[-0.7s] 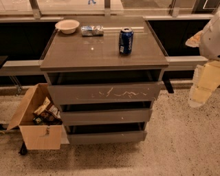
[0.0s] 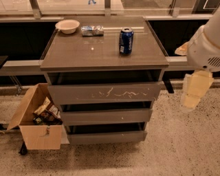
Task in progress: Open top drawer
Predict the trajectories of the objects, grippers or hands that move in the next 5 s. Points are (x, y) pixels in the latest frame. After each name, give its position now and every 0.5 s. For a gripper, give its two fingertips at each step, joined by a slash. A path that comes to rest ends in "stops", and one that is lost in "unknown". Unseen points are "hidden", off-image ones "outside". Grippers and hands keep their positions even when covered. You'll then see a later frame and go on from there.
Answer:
robot gripper: (175, 52)/(187, 110) (156, 71)/(172, 121) (136, 91)/(156, 132) (135, 93)/(156, 133) (133, 90)/(154, 129) (133, 81)/(153, 115) (133, 78)/(151, 109) (133, 79)/(147, 108) (133, 80)/(144, 107) (136, 90)/(139, 100) (135, 88)/(141, 103)

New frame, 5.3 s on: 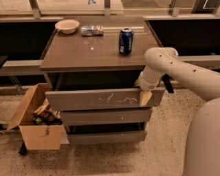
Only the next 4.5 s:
scratched gray drawer: (105, 91) (105, 91) (105, 93) (105, 96) (105, 100) (106, 102) (106, 105) (107, 106) stops
robot gripper: (134, 86)/(142, 106) (132, 83)/(145, 111) (133, 88)/(145, 113) (135, 96)/(143, 114) (137, 105)/(142, 114) (139, 110)/(143, 120) (141, 114)/(145, 125) (141, 118)/(146, 129) (141, 118)/(145, 129) (142, 107)/(154, 133)

